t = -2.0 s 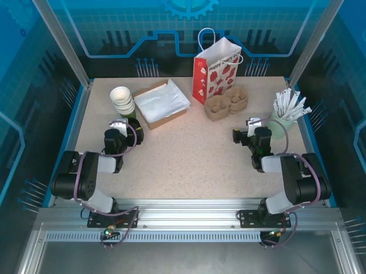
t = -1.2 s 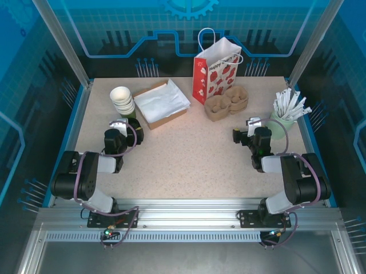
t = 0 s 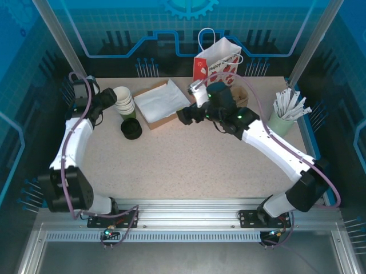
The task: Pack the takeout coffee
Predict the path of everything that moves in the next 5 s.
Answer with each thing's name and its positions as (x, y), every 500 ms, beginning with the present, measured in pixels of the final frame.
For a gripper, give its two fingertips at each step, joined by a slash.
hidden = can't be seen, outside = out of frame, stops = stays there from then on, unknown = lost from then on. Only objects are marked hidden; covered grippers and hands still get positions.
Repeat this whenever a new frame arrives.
green paper cup: (122, 99) (122, 99) (122, 100) (122, 99) (118, 89) (113, 73) (133, 92) (158, 120) (184, 148) (188, 154) (188, 154)
robot's left gripper: (100, 100)/(111, 94) (107, 98)/(111, 96) (109, 98)/(111, 97) (110, 97)/(110, 97) (107, 86)/(107, 86) (97, 70)/(97, 70) (146, 109)/(146, 109) (174, 141)/(174, 141) (179, 146)/(180, 146) (151, 126)/(161, 127) (118, 136)/(127, 131)
robot's right gripper: (180, 110)/(196, 99) (160, 126)/(174, 113) (156, 132)/(169, 118) (156, 134)/(169, 119) (157, 135)/(169, 121) (159, 130)/(172, 114) (189, 121)/(206, 108) (207, 132)/(225, 121) (208, 135)/(225, 124) (203, 136)/(219, 125) (190, 141)/(206, 129)

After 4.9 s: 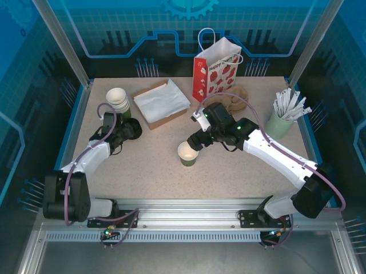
black cup lid: (131, 127) (132, 125) (133, 124) (133, 124) (133, 123) (132, 120) (144, 113) (162, 107) (166, 107) stops
robot's left gripper: (119, 134)/(128, 130) (119, 133)/(126, 129) (121, 129)/(128, 125) (124, 128)/(128, 125) (125, 127)/(127, 126) (124, 125)/(127, 124) (136, 116)/(137, 115) (165, 109)/(165, 109) (171, 110)/(170, 110) stops
robot's right gripper: (192, 140)/(207, 128) (187, 144)/(202, 131) (185, 145)/(199, 132) (184, 145)/(198, 133) (183, 146)/(197, 134) (182, 147)/(196, 134) (184, 128)/(198, 117) (172, 109)/(179, 98) (168, 109)/(174, 99) (166, 111)/(172, 102) (167, 110)/(172, 103)

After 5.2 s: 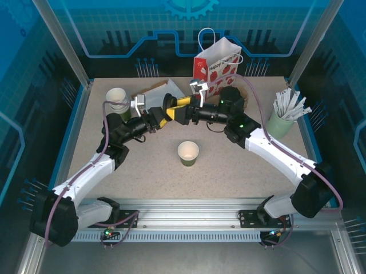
black cup lid: (169, 107) (188, 136) (190, 149) stops
robot's left gripper: (171, 113)/(171, 110) (148, 132)/(158, 127) (143, 137)/(155, 134) (142, 137)/(154, 134) (142, 137)/(154, 134) (141, 138)/(154, 135) (141, 139)/(154, 136) (141, 138)/(154, 136) (141, 139)/(154, 136) (141, 139)/(154, 136) (143, 143)/(156, 141)
robot's right gripper: (169, 110)/(175, 104) (189, 135)/(199, 129) (186, 152)/(195, 144) (185, 153)/(194, 145) (183, 153)/(192, 145) (182, 154)/(191, 144) (181, 155)/(190, 145) (180, 154)/(189, 144) (182, 153)/(191, 143) stops

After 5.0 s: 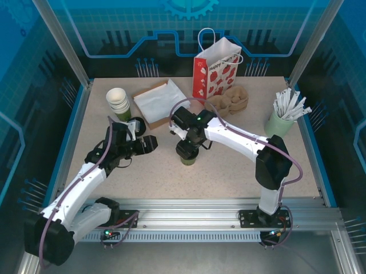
robot's left gripper: (144, 144)/(156, 141) (147, 151)/(160, 148) (147, 151)/(159, 148) (165, 149)/(177, 147) (174, 148)/(183, 147) (174, 148)/(184, 147) (173, 144)/(183, 143) (175, 146)/(183, 145) (173, 144)/(184, 143) (154, 132)/(166, 130) (146, 135)/(158, 131)
robot's right gripper: (184, 154)/(193, 145) (184, 154)/(193, 144) (183, 155)/(195, 144) (194, 147)/(205, 140) (193, 149)/(201, 146) (193, 148)/(200, 146) (195, 146)/(204, 143) (195, 147)/(202, 145) (195, 146)/(205, 141) (196, 165)/(208, 153) (190, 162)/(200, 151)

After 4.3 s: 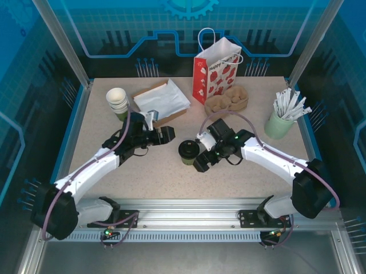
green paper cup: (189, 153) (187, 153) (184, 153) (183, 152) (182, 152) (182, 152) (182, 152) (180, 152) (173, 150) (172, 150) (170, 149)
black cup lid: (189, 150) (187, 149) (184, 149) (183, 149) (182, 148) (182, 148) (182, 148) (180, 148) (173, 146) (171, 146) (169, 145)
robot's left gripper: (164, 134)/(175, 133) (147, 135)/(158, 131) (146, 135)/(157, 131) (146, 136)/(157, 132) (146, 136)/(158, 132) (137, 133)/(150, 128) (141, 131)/(153, 127) (141, 131)/(153, 127) (141, 131)/(153, 127) (146, 130)/(158, 127) (158, 125)/(171, 124)
robot's right gripper: (197, 165)/(209, 154) (192, 166)/(203, 154) (187, 161)/(197, 150) (182, 161)/(192, 149) (187, 158)/(198, 144) (183, 139)/(196, 127) (188, 158)/(199, 147) (184, 163)/(193, 152) (174, 159)/(181, 149) (188, 140)/(198, 130) (221, 103)/(233, 99)

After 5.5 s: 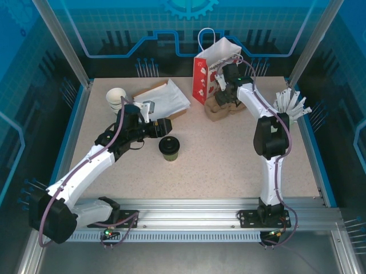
brown pulp cup carrier: (226, 100) (226, 100) (226, 100) (227, 99) (228, 96) (227, 95) (221, 119) (214, 148) (210, 161) (210, 162) (204, 168)
robot's left gripper: (159, 124)/(171, 124) (159, 124)/(171, 124) (159, 125)/(171, 124) (159, 125)/(171, 124) (159, 126)/(171, 125) (158, 128)/(171, 128) (157, 129)/(170, 128) (154, 132)/(167, 131) (153, 133)/(166, 134) stops
robot's right gripper: (220, 100)/(230, 96) (223, 103)/(230, 99) (223, 102)/(230, 99) (224, 101)/(232, 97) (226, 98)/(233, 94) (224, 98)/(231, 94) (227, 101)/(234, 98) (214, 152)/(222, 149) (205, 164)/(215, 160) (207, 144)/(221, 141) (212, 147)/(225, 148)

